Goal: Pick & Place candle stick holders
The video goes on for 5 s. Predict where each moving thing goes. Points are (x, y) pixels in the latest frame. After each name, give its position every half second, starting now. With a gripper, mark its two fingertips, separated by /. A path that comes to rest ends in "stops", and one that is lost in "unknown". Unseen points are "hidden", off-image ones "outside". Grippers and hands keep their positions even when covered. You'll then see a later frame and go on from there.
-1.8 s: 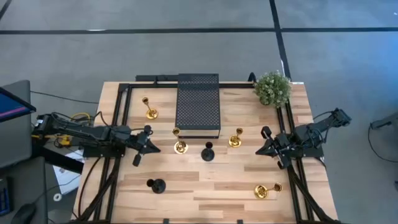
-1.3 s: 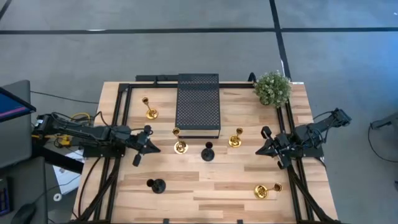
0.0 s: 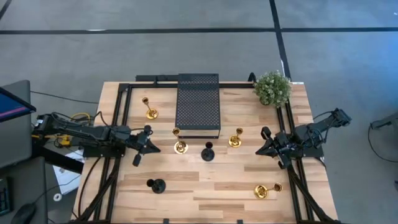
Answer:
robot's left gripper: (161, 151)/(161, 152) (161, 151)/(161, 151) (161, 151)/(161, 151) (161, 151)/(161, 151) (161, 151)/(161, 151) (161, 151)/(161, 151) (161, 147)/(161, 147) (162, 143)/(162, 143) (167, 141)/(167, 141) (170, 138)/(170, 139) (176, 136)/(176, 140)
robot's right gripper: (256, 153)/(256, 153) (256, 153)/(256, 153) (256, 153)/(256, 153) (256, 153)/(256, 153) (256, 153)/(256, 153) (254, 150)/(254, 150) (254, 145)/(254, 145) (254, 142)/(254, 142) stops

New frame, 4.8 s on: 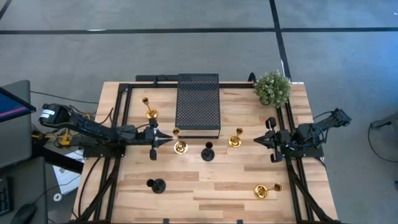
tall gold candlestick holder: (180, 142) (180, 142) (180, 142) (180, 142) (182, 144) (184, 147) (185, 128) (185, 92) (189, 77) (192, 69) (188, 67)
robot's left gripper: (173, 137)/(173, 139) (180, 136)/(180, 142) (180, 137)/(180, 141) (180, 138)/(180, 139) (180, 140)/(180, 140) (185, 142)/(185, 143) (184, 117)/(184, 117) (182, 79)/(182, 80) (185, 67)/(186, 68) (193, 62)/(193, 62) (189, 60)/(189, 60)

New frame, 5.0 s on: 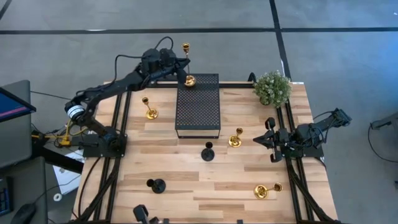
robot's left gripper: (189, 60)/(189, 60) (190, 60)/(191, 61) (191, 61)/(191, 61) (194, 62)/(194, 62) (192, 62)/(194, 64) (186, 59)/(190, 65) (171, 64)/(175, 69) (166, 85)/(166, 85) (162, 101)/(162, 101) (163, 112)/(163, 112) (167, 112)/(167, 112)

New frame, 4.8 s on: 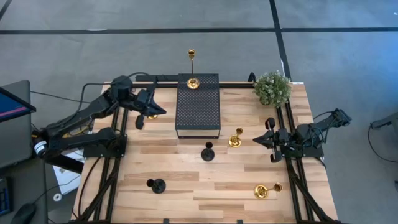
robot's left gripper: (165, 112)/(165, 112) (168, 113)/(168, 113) (169, 114)/(169, 114) (169, 116)/(169, 116) (169, 118)/(169, 118) (170, 122)/(169, 122) stops
robot's right gripper: (253, 140)/(253, 140) (253, 140)/(253, 140) (258, 150)/(258, 150) (271, 166)/(271, 166) (275, 173)/(275, 173) (275, 174)/(275, 174) (276, 177)/(274, 175) (275, 184)/(271, 180) (273, 189)/(269, 186) stops

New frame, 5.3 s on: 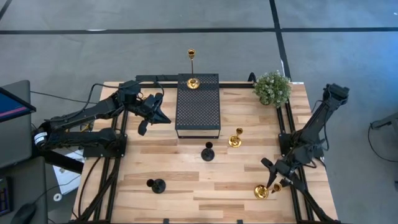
tall gold candlestick holder: (267, 190) (268, 192) (263, 186) (253, 172) (244, 157) (230, 135) (219, 113) (212, 94) (207, 79) (209, 72) (210, 70)
robot's left gripper: (170, 121)/(170, 121) (170, 121)/(170, 121) (171, 117)/(171, 117) (163, 115)/(163, 115) stops
robot's right gripper: (272, 193)/(268, 189) (267, 193)/(265, 191) (261, 185)/(261, 184) (249, 166)/(249, 166) (240, 150)/(240, 150) (226, 127)/(226, 127) (217, 103)/(217, 103) (211, 85)/(211, 85) (203, 69)/(203, 69) (206, 62)/(206, 62) (207, 61)/(207, 61)

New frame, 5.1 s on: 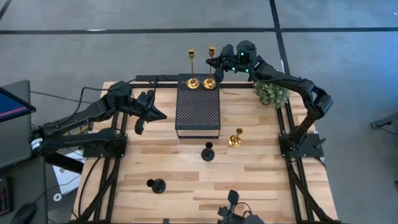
robot's right gripper: (207, 61)/(207, 61) (207, 62)/(207, 62) (205, 64)/(206, 62) (210, 67)/(212, 61) (231, 79)/(232, 73) (243, 104)/(243, 101) (244, 117)/(244, 114) (240, 123)/(241, 121) (239, 133)/(239, 131) (246, 141)/(246, 139) (242, 138)/(242, 136)

